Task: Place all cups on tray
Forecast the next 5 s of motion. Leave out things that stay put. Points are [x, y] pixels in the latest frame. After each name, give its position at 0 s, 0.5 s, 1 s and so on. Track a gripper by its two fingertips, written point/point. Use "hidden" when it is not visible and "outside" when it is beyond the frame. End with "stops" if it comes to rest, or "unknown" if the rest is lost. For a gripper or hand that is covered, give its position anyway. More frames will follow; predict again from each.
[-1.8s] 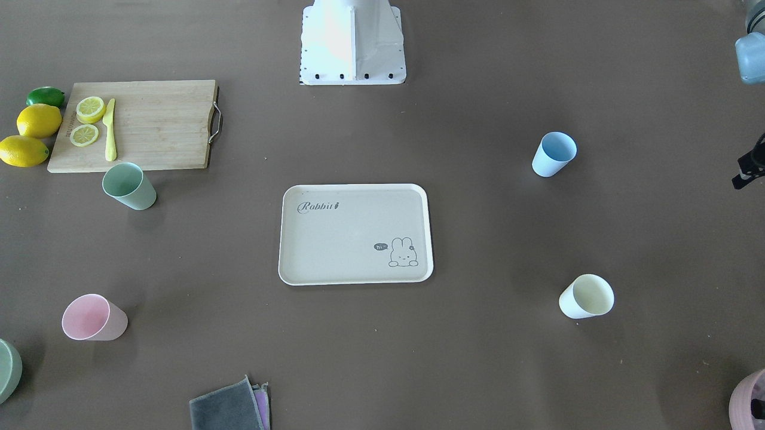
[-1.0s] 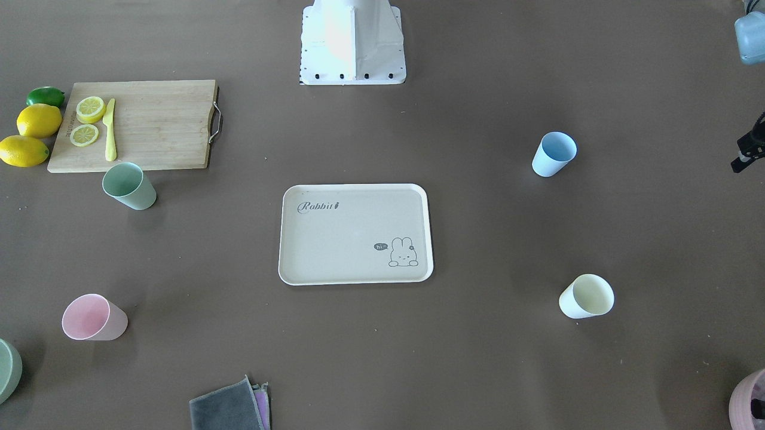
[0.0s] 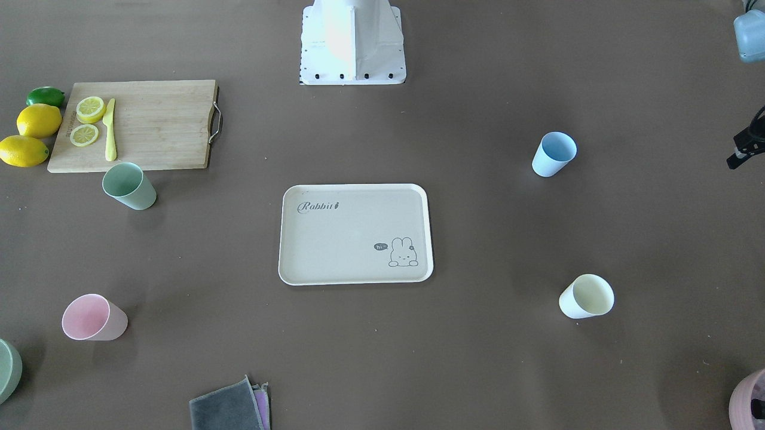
green cup: [129, 186] [129, 186] [129, 186] [129, 186] [129, 186] [129, 186] [131, 186] [135, 186] [166, 191] [237, 201] [271, 206]
blue cup: [553, 154] [553, 154] [553, 154] [553, 154] [553, 154] [553, 154] [553, 154] [553, 154] [553, 154] [553, 154] [533, 160]
robot's left gripper: outside/[732, 165] outside/[721, 149] [759, 157]/[714, 142] [749, 166]/[706, 151] [728, 170]/[685, 157] [720, 171]/[679, 158] [719, 170]/[678, 157] [719, 171]/[678, 158] [691, 170]/[650, 161] [621, 164]/[582, 159] [593, 160]/[556, 154]
robot's right gripper: outside outside outside [10, 213]/outside [89, 208]/[47, 222] [109, 198]/[70, 213] [120, 184]/[88, 197] [113, 189]/[111, 191] [147, 199]/[146, 199] [242, 209]/[241, 209] [282, 214]/[281, 215]

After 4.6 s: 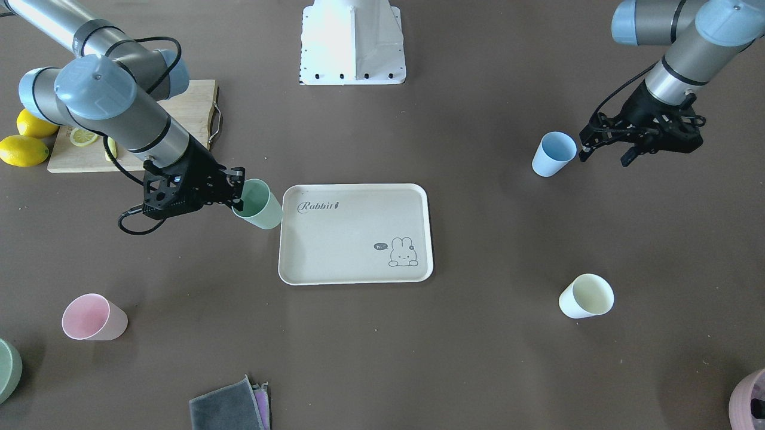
green cup: [257, 204] [277, 206] [297, 208] [317, 210] stops
blue cup: [553, 154] [525, 163] [496, 171] [468, 180] [432, 194] [395, 208] [372, 217] stops
pink cup: [94, 318] [94, 318] [94, 318] [94, 318] [94, 318] [94, 318] [94, 318] [94, 318] [94, 318] [112, 312] [180, 297]
robot's left gripper: [610, 163]/[572, 158] [589, 160]/[554, 155] [564, 161]/[554, 160] [492, 179]/[491, 179] [416, 212]/[414, 212] [389, 218]/[387, 218] [405, 219]/[375, 218] [418, 224]/[374, 223] [463, 239]/[417, 237] [592, 264]/[542, 258] [648, 292]/[601, 290]
robot's right gripper: [257, 211]/[256, 211] [288, 213]/[287, 214] [301, 210]/[300, 210] [312, 208]/[279, 213] [248, 226]/[203, 231] [161, 252]/[114, 256] [94, 294]/[47, 289] [82, 315]/[39, 306] [92, 312]/[55, 303] [89, 306]/[84, 305] [149, 307]/[147, 306]

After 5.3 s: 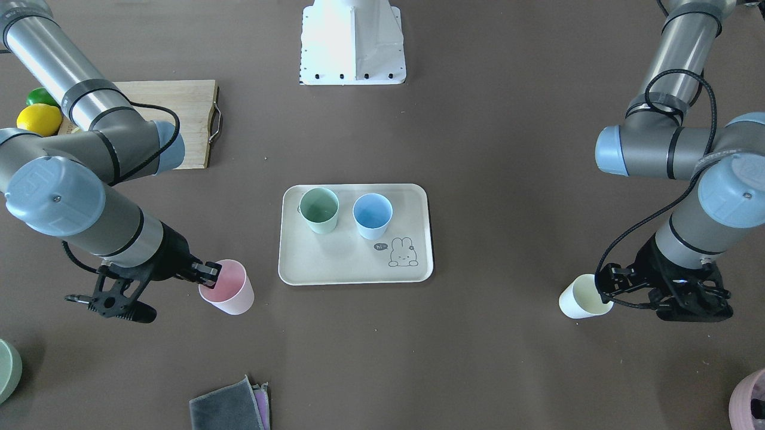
pink cup: [227, 287] [267, 262] [306, 238] [310, 238] [312, 240] [313, 243] stops
cream cup: [587, 296] [579, 297] [569, 297] [482, 281] [450, 266] [425, 250] [402, 237] stops
robot's left gripper: [649, 300]/[604, 298] [635, 303]/[597, 301] [586, 300]/[582, 300] [500, 286]/[499, 286] [431, 252]/[430, 252] [413, 242]/[410, 242] [528, 259]/[486, 252] [667, 255]/[618, 242] [742, 234]/[692, 219] [761, 209]/[714, 197] [763, 200]/[719, 188]
robot's right gripper: [212, 283]/[210, 283] [272, 245]/[270, 245] [291, 236]/[289, 236] [296, 235]/[295, 235] [309, 239]/[280, 238] [306, 241]/[263, 240] [226, 249]/[181, 252] [97, 249]/[51, 257] [11, 237]/outside outside outside

